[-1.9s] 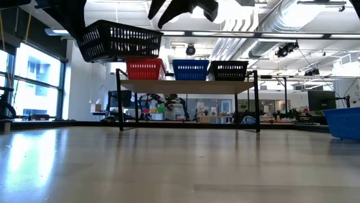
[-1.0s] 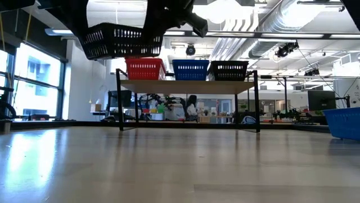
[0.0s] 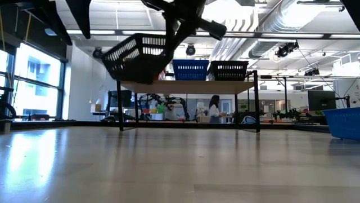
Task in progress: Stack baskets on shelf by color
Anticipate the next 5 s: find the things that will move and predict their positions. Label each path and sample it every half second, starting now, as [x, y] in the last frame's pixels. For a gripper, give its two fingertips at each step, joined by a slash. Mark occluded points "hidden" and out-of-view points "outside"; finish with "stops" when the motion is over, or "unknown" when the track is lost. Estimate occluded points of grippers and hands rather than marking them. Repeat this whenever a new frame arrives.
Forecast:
black plastic basket: [138, 59] [144, 61] [160, 35] [187, 25] [202, 30] [217, 36] [229, 42] [229, 50] [230, 58] [231, 66] [231, 68]
robot's left gripper: [89, 39]/[73, 45] [94, 17]/[78, 21] [97, 2]/[83, 5] [109, 5]/[101, 4] [113, 26]/[108, 24] [113, 34]/[111, 32] stops
robot's right gripper: [167, 54]/[167, 54] [178, 57]/[178, 57] [187, 29]/[187, 29] [208, 21]/[208, 21] [226, 23]/[226, 23] [237, 34]/[237, 34] [240, 46]/[240, 46] [240, 55]/[240, 55] [240, 59]/[240, 59] [240, 60]/[243, 62] [237, 60]/[241, 63]

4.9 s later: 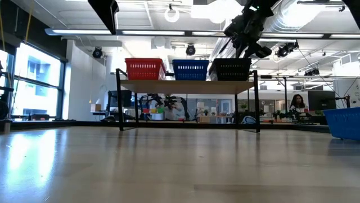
robot's left gripper: [113, 35]/[112, 32] [113, 35]/[111, 31] [89, 40]/[86, 34] [51, 36]/[44, 26] [4, 39]/outside outside outside outside outside outside outside
robot's right gripper: [237, 61]/[241, 63] [242, 50]/[245, 52] [240, 37]/[243, 40] [230, 26]/[234, 30] [228, 11]/[232, 15] outside outside outside outside outside outside

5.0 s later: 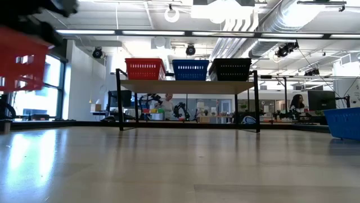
red plastic basket: [6, 58] [59, 34] [105, 23] [127, 33] [122, 37] [117, 42] [119, 47] [128, 47] [134, 43] [135, 38] [148, 50]
robot's left gripper: outside [76, 53]/[76, 53] [97, 39]/[97, 39] [108, 44]/[108, 44] [109, 45]/[109, 45] [104, 47]/[104, 47] [107, 49]/[107, 49] [117, 46]/[117, 46] [122, 45]/[122, 45] [122, 45]/[122, 45] [121, 46]/[120, 42]
robot's right gripper: outside outside outside outside outside outside [149, 23]/[152, 28] [144, 24]/[151, 32] [147, 38]/[153, 43] [151, 43]/[151, 43] [165, 52]/[165, 52]

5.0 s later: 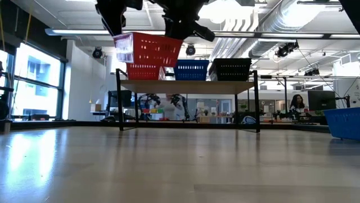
red plastic basket: [148, 50] [147, 46] [143, 40] [144, 40] [149, 45] [147, 51] [148, 61] [144, 62] [144, 65] stops
robot's left gripper: [121, 46]/[120, 42] [128, 22]/[127, 18] [113, 12]/[111, 9] [98, 14]/[96, 11] [93, 15]/[90, 11] [93, 15]/[90, 11] [93, 15]/[90, 11] [92, 16]/[90, 12] stops
robot's right gripper: [165, 52]/[165, 52] [164, 51]/[164, 51] [151, 38]/[151, 38] [161, 48]/[161, 48] [163, 53]/[163, 53] [163, 58]/[163, 58] [162, 58]/[165, 60] [155, 51]/[159, 56] [159, 45]/[164, 50] [176, 38]/[181, 43] [205, 32]/[209, 36]

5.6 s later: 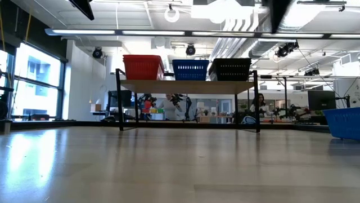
blue plastic basket: [352, 123] [352, 123] [352, 123] [352, 123] [352, 123] [353, 121] [352, 100] [308, 69] [220, 43] [183, 25] [186, 27]
robot's right gripper: [274, 29]/[273, 32] [355, 29]/[346, 36] outside outside outside outside outside [318, 27]/[318, 27] [214, 2]/[214, 2] outside [184, 14]/[184, 14]

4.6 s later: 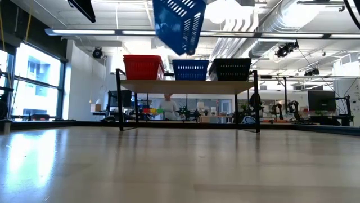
blue plastic basket: [179, 23] [187, 28] [197, 50] [197, 58] [196, 64] [195, 66] stops
robot's left gripper: [94, 22]/[93, 19] [94, 22]/[94, 19] [94, 22]/[94, 19] [94, 22]/[94, 19] [94, 22]/[94, 19] [94, 22]/[94, 19] [98, 15]/[98, 9] [101, 20]/[98, 11] [94, 34]/[88, 24] [99, 42]/[92, 32] [99, 57]/[95, 48]
robot's right gripper: outside [186, 19]/[186, 19] [197, 49]/[197, 49] [198, 54]/[198, 54] [193, 53]/[194, 53] [185, 36]/[187, 36] [182, 21]/[185, 23] [168, 3]/[172, 7] outside outside outside

